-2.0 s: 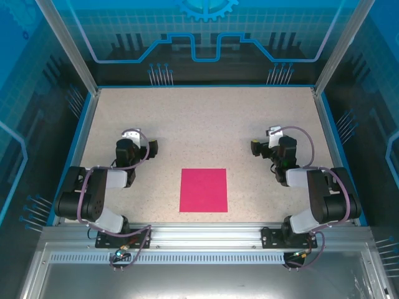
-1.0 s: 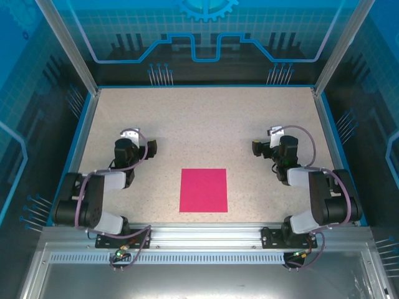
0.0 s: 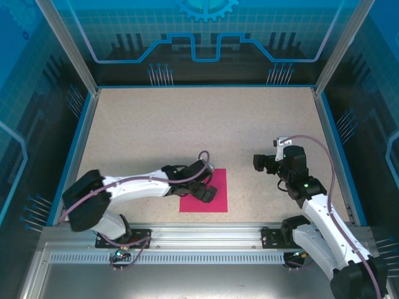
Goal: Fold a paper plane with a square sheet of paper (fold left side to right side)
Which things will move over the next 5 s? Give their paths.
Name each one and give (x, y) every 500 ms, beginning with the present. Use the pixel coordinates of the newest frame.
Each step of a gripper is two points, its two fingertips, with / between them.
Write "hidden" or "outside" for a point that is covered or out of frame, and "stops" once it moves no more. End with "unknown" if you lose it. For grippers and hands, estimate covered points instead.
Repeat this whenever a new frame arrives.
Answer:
pink square paper sheet: (203, 190) (204, 188) (205, 174) (206, 165) (206, 163) (206, 163) (206, 163) (206, 163) (206, 163) (205, 163) (203, 161)
robot's left gripper: (192, 180)/(210, 192) (196, 180)/(215, 190) (203, 165)/(221, 174) (205, 151)/(223, 157) (189, 152)/(201, 151) (190, 164)/(200, 162) (190, 166)/(197, 164) (190, 166)/(197, 164) (190, 166)/(197, 164) (190, 166)/(197, 164) (182, 147)/(189, 145)
robot's right gripper: (258, 155)/(280, 154) (257, 157)/(280, 156) (256, 157)/(279, 155) (252, 155)/(274, 155) (223, 156)/(244, 159) (217, 162)/(238, 164) (206, 164)/(226, 164) (211, 162)/(232, 161) (212, 162)/(233, 162) (208, 165)/(222, 164) (208, 164)/(211, 164)

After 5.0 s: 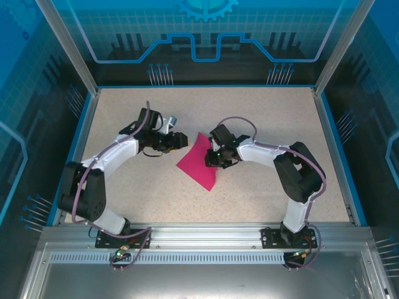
pink square paper sheet: (203, 161) (209, 141) (209, 145) (208, 146) (208, 147) (213, 163) (209, 171) (209, 172) (212, 171) stops
robot's left gripper: (181, 147)/(189, 144) (178, 137)/(184, 136) (188, 135)/(192, 137) (187, 138)/(191, 140) (190, 139)/(191, 140) (194, 150)/(194, 150) (191, 164)/(191, 164) (192, 164)/(195, 163) (208, 160)/(215, 158) (212, 162)/(215, 161) (212, 163)/(215, 161)
robot's right gripper: (208, 164)/(211, 164) (215, 147)/(217, 146) (213, 151)/(214, 150) (215, 155)/(215, 154) (214, 154)/(215, 152) (227, 147)/(237, 145) (219, 162)/(224, 162) (222, 168)/(227, 168) (219, 166)/(224, 167) (220, 154)/(227, 157) (219, 159)/(219, 159)

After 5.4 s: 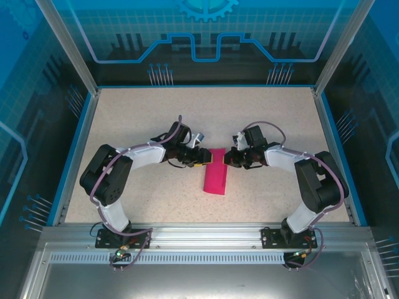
robot's left gripper: (206, 164)/(212, 162) (204, 172)/(212, 170) (204, 173)/(212, 172) (203, 173)/(212, 172) (203, 173)/(212, 172) (203, 173)/(212, 172) (203, 173)/(212, 172) (203, 173)/(212, 172) (203, 172)/(213, 171) (214, 166)/(217, 166) (211, 174)/(214, 174)
robot's right gripper: (224, 162)/(224, 162) (227, 165)/(227, 165) (228, 161)/(235, 162) (236, 157)/(247, 159) (236, 157)/(247, 160) (235, 159)/(246, 161) (228, 167)/(229, 167) (224, 171)/(225, 171) stops

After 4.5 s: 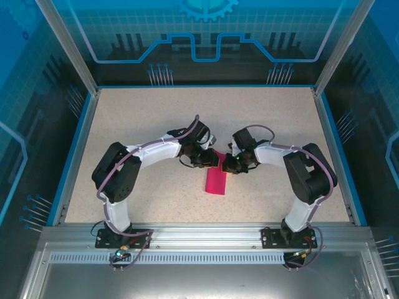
robot's left gripper: (214, 167)/(217, 166) (211, 174)/(214, 174) (204, 174)/(206, 174) (208, 171)/(211, 170) (210, 175)/(213, 174) (210, 175)/(213, 175) (210, 176)/(213, 176) (206, 189)/(210, 189) (212, 180)/(215, 180) (208, 191)/(212, 191) (204, 198)/(207, 198)
robot's right gripper: (224, 171)/(225, 171) (224, 171)/(225, 171) (224, 171)/(225, 171) (224, 171)/(225, 171) (224, 170)/(225, 171) (217, 159)/(218, 159) (218, 163)/(219, 164) stops

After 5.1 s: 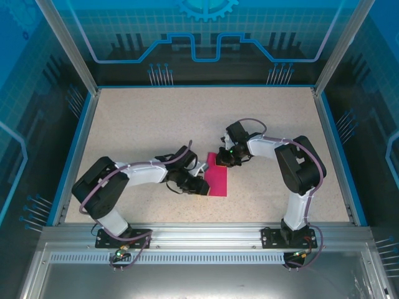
robot's left gripper: (204, 194)/(208, 194) (211, 179)/(215, 179) (211, 181)/(215, 181) (211, 181)/(215, 181) (212, 181)/(215, 180) (214, 172)/(219, 172) (211, 170)/(215, 170) (211, 163)/(216, 163) (214, 159)/(218, 158) (216, 154)/(221, 152) (217, 150)/(222, 149)
robot's right gripper: (218, 165)/(219, 165) (217, 165)/(219, 165) (217, 159)/(222, 160) (225, 182)/(226, 182) (226, 188)/(227, 188) stops

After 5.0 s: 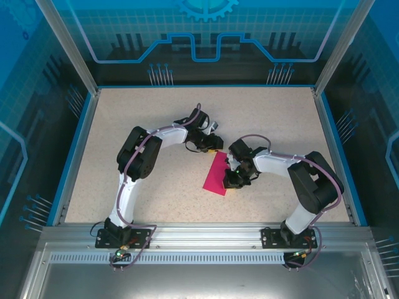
robot's left gripper: (217, 150)/(222, 149) (203, 138)/(209, 137) (214, 158)/(219, 157) (216, 170)/(221, 169) (215, 170)/(221, 169) (215, 171)/(221, 169) (215, 171)/(221, 169) (213, 169)/(221, 168) (210, 172)/(220, 175) (224, 187)/(235, 197) (225, 183)/(236, 194)
robot's right gripper: (227, 188)/(228, 188) (235, 181)/(239, 181) (237, 166)/(246, 170) (235, 169)/(245, 173) (234, 172)/(241, 176) (233, 177)/(239, 180) (232, 178)/(237, 181) (229, 177)/(235, 180) (227, 166)/(232, 170) (226, 164)/(231, 167) (226, 163)/(230, 167)

